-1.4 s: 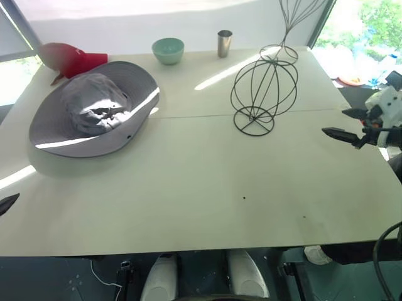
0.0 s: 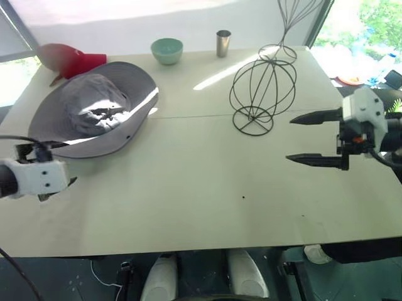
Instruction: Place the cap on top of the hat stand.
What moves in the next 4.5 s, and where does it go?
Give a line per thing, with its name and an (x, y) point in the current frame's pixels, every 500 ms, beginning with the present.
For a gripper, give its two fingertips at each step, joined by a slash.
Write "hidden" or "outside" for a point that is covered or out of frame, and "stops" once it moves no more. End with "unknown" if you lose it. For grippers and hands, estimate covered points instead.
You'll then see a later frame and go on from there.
gray wide-brimmed hat: (95, 108) (96, 107) (113, 91) (179, 30) (282, 49) (283, 94) (275, 105) stops
left gripper: (70, 144)/(77, 177) (100, 131)/(102, 151) (119, 113)/(120, 118) (171, 42)/(173, 46) (242, 60)/(242, 63) (247, 110)/(246, 114) (244, 124)/(242, 128) (234, 125)/(225, 137) (175, 111)/(173, 138) (127, 69)/(138, 98)
right gripper: (289, 122)/(285, 157) (279, 120)/(275, 157) (291, 107)/(282, 145) (336, 88)/(320, 125) (370, 86)/(344, 119) (389, 101)/(361, 130) (398, 105)/(368, 131) (401, 104)/(372, 130) outside outside

